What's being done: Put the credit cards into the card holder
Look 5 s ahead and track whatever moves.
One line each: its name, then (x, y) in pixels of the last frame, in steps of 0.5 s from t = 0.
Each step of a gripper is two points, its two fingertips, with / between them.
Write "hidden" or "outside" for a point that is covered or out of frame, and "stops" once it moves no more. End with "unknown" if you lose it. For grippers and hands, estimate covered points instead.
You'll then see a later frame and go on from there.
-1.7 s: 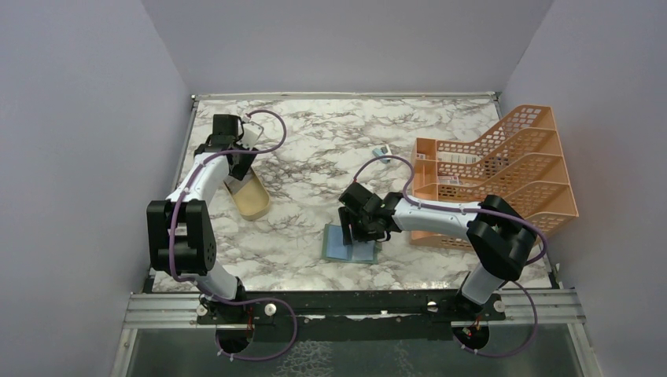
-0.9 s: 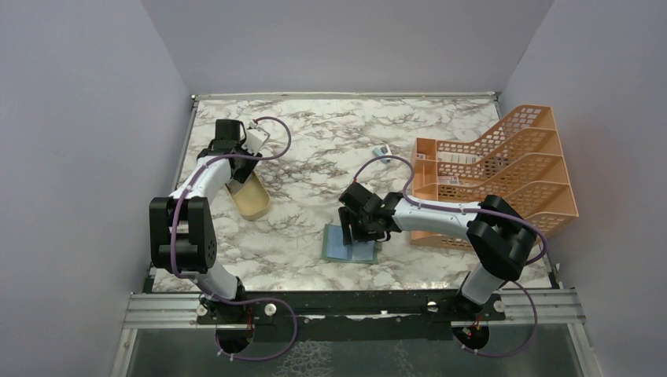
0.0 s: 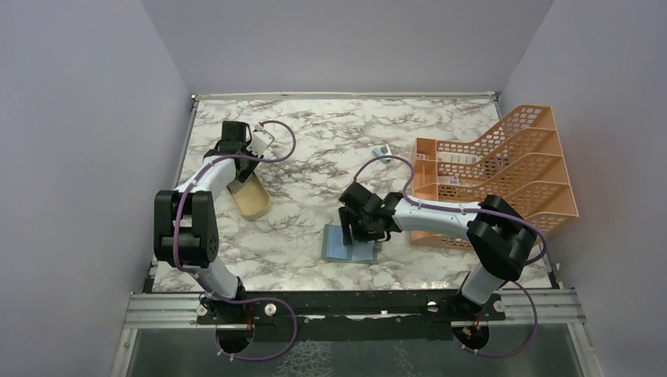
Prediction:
silver credit card: hidden hidden hidden hidden hidden hidden (295, 195) (334, 232) (340, 241) (346, 243) (348, 242)
robot's left gripper: (235, 169)/(242, 174) (236, 169)/(241, 173) (239, 169)/(242, 172) (242, 172)/(242, 172) (241, 165)/(241, 165) (243, 155)/(243, 155) (292, 192)/(292, 192) (330, 225)/(330, 225) (334, 238)/(334, 238) (340, 241)/(340, 241) (342, 231)/(342, 231)
robot's right gripper: (345, 242)/(365, 239) (347, 243)/(367, 240) (347, 243)/(367, 240) (347, 243)/(367, 240) (346, 244)/(366, 241) (345, 243)/(364, 240) (350, 241)/(367, 239) (363, 243)/(371, 242) (369, 248)/(375, 247) stops

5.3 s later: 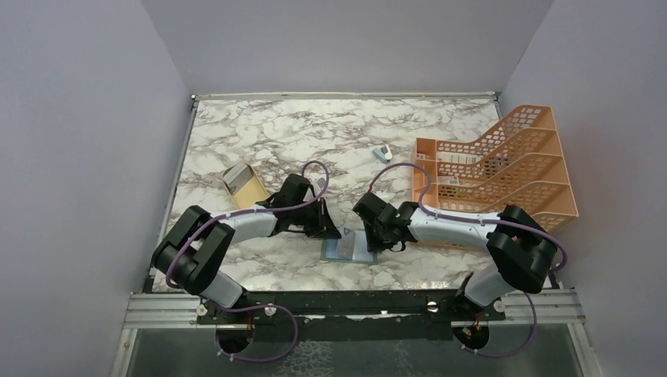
robot's left gripper: (341, 236)/(341, 236) (341, 240)/(341, 240) (341, 239)/(341, 239) (343, 237)/(343, 237) (344, 237)/(344, 237) (348, 239)/(348, 239) (348, 238)/(353, 237) (349, 238)/(356, 236) (355, 239)/(361, 237) (354, 239)/(362, 236) (344, 219)/(357, 217)

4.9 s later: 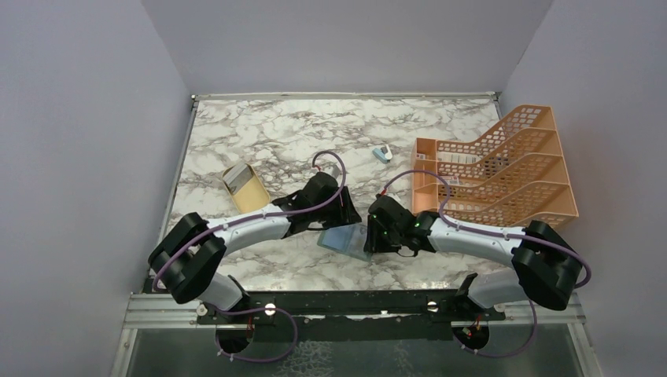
silver credit card: (239, 177) (239, 177) hidden hidden hidden hidden hidden hidden hidden hidden (310, 192)
robot's left gripper: (347, 222)/(360, 219) (319, 200)/(332, 199) (270, 172)/(285, 177) (234, 165)/(248, 172) (233, 169)/(243, 175) (231, 171)/(239, 175) (232, 171)/(237, 174) (233, 170)/(236, 172) (238, 164)/(238, 164) (249, 151)/(249, 151) (300, 177)/(300, 177)
robot's right gripper: (366, 248)/(375, 248) (359, 240)/(370, 240) (359, 239)/(370, 239) (361, 240)/(372, 240) (361, 241)/(373, 240) (361, 241)/(373, 240) (361, 240)/(372, 240) (361, 239)/(372, 239) (361, 239)/(372, 238) (358, 231)/(369, 231) (351, 215)/(360, 214)

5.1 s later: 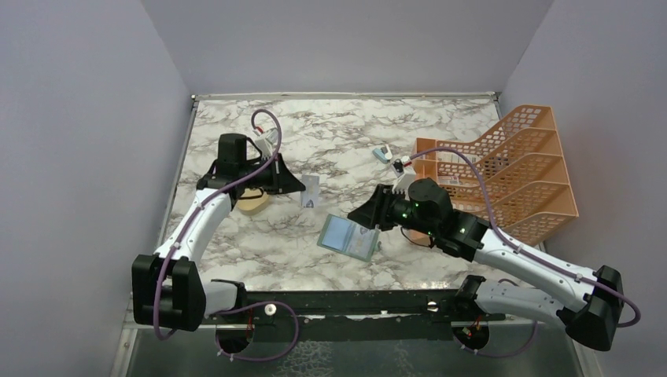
silver credit card: (310, 192) (336, 219) (337, 226) (342, 230) (349, 235) (357, 231) (356, 232) (360, 232) (361, 234) stops
robot's left gripper: (305, 186)/(305, 186) (330, 211)/(330, 211) (333, 219)/(333, 219) (333, 221)/(333, 222) (328, 210)/(333, 212) (326, 223)/(329, 223) (323, 236)/(324, 236) (328, 240)/(329, 240) (323, 248)/(324, 248) (321, 249)/(322, 249) (326, 245)/(326, 245)
robot's right gripper: (349, 215)/(357, 214) (343, 214)/(354, 213) (346, 215)/(354, 214) (349, 215)/(350, 215) (353, 219)/(354, 219) (363, 218)/(364, 218) (362, 219)/(364, 219) (368, 220)/(369, 220) (370, 223)/(371, 223) (369, 224)/(370, 224) (367, 227)/(368, 228)

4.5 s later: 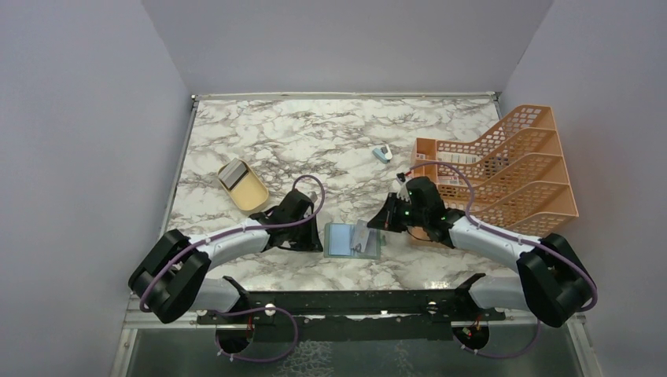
robot's right gripper: (369, 224)/(370, 224) (367, 227)/(368, 228) (365, 232)/(366, 232) (362, 231)/(363, 231) (361, 230)/(362, 230) (360, 228)/(361, 228) (359, 227)/(359, 227) (354, 228)/(355, 228) (349, 225)/(362, 227) (347, 235)/(359, 238) (351, 236)/(358, 238)

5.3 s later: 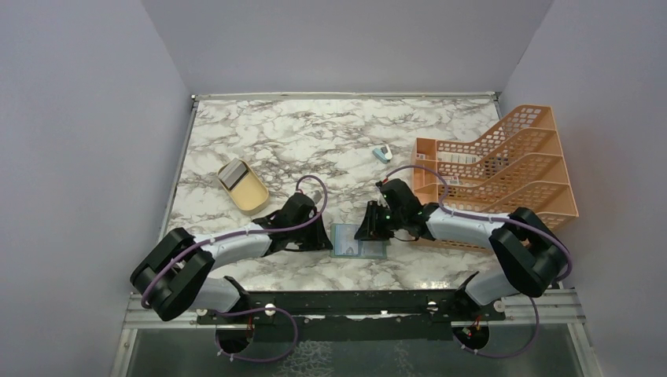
robot's left gripper: (331, 247)/(332, 247) (333, 244)/(334, 244) (333, 245)/(335, 245) (333, 239)/(339, 238) (327, 233)/(336, 232) (329, 231)/(340, 229) (334, 231)/(345, 229) (335, 234)/(345, 231) (338, 234)/(345, 232) (342, 234)/(349, 232) (356, 232)/(364, 230)
robot's right gripper: (355, 237)/(361, 238) (354, 242)/(359, 242) (351, 243)/(354, 243) (352, 240)/(355, 241) (352, 240)/(355, 240) (355, 241)/(357, 241) (355, 241)/(357, 241) (355, 241)/(356, 241) (355, 241)/(356, 241) (358, 237)/(363, 237) (378, 217)/(386, 218)

